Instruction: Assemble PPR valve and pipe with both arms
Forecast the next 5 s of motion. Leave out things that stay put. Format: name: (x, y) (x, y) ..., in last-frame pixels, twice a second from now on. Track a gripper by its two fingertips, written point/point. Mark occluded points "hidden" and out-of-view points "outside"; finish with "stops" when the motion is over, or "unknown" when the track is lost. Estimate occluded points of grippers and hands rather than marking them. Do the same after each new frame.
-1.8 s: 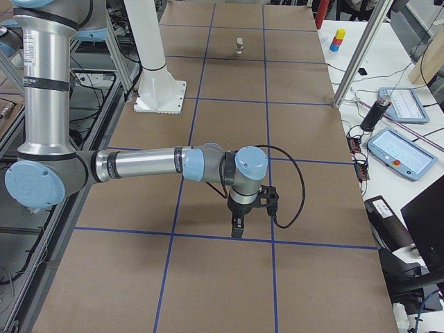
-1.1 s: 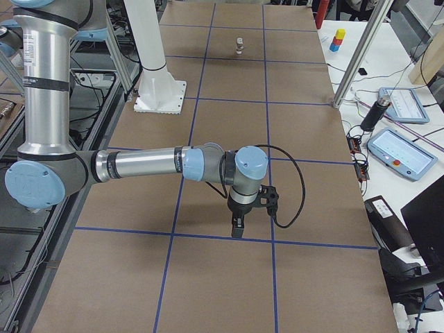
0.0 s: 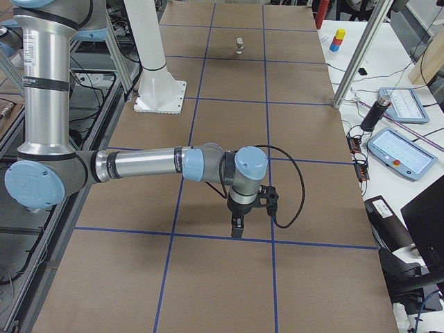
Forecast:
white PPR valve: (239, 46) (239, 46) (239, 46) (239, 46) (239, 46) (239, 46) (240, 46) (240, 46) (239, 61) (237, 76) (237, 84)
robot's left gripper: outside (255, 10)/(252, 15) (247, 30)/(244, 35) (242, 39)/(238, 46) (239, 42)/(235, 49) (239, 43)/(236, 49) (239, 44)/(236, 49) (239, 46)/(237, 49) (242, 52)/(241, 56) (235, 73)/(235, 77) (237, 87)/(238, 91)

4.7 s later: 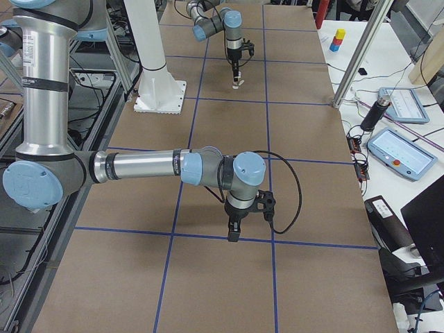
white PPR valve: (237, 80) (238, 85) (239, 90) stops
robot's left gripper: (235, 79)/(235, 83) (238, 89)/(239, 93) (238, 92)/(239, 96) (238, 90)/(239, 97) (241, 80)/(242, 89) (245, 55)/(244, 64) (259, 29)/(254, 37) (265, 2)/(260, 11) outside outside outside
robot's right gripper: (232, 214)/(231, 238) (232, 214)/(231, 238) (232, 214)/(231, 238) (232, 214)/(232, 238) (232, 214)/(232, 238) (239, 209)/(241, 233) (249, 193)/(256, 216) (248, 174)/(255, 196) (244, 156)/(248, 175) (231, 153)/(233, 169) (223, 153)/(225, 168)

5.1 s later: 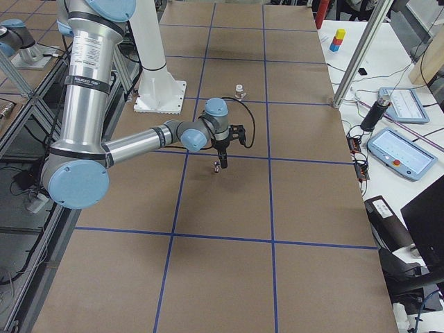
small metal pipe fitting: (216, 167) (216, 167) (216, 167) (217, 165) (218, 163) (224, 152) (236, 132) (239, 115) (239, 98) (240, 82) (239, 79)
robot's right gripper: (222, 153)/(224, 168) (218, 157)/(220, 167) (216, 160)/(218, 169) (215, 162)/(217, 169) (216, 161)/(217, 166) (222, 151)/(223, 155) (236, 128)/(237, 132) (242, 97)/(243, 101) (245, 76)/(244, 80) (244, 73)/(242, 76) (240, 78)/(238, 81)

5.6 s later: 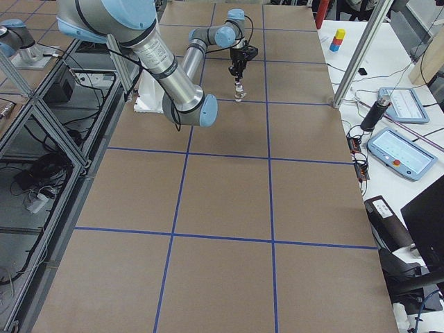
robot's right gripper: (240, 80)/(237, 82) (240, 80)/(237, 82) (240, 79)/(237, 82) (239, 80)/(237, 82) (239, 79)/(236, 83) (247, 71)/(240, 80) (273, 84)/(270, 96) (287, 129)/(291, 145) (280, 174)/(286, 195) (260, 205)/(263, 230) (258, 208)/(258, 234)

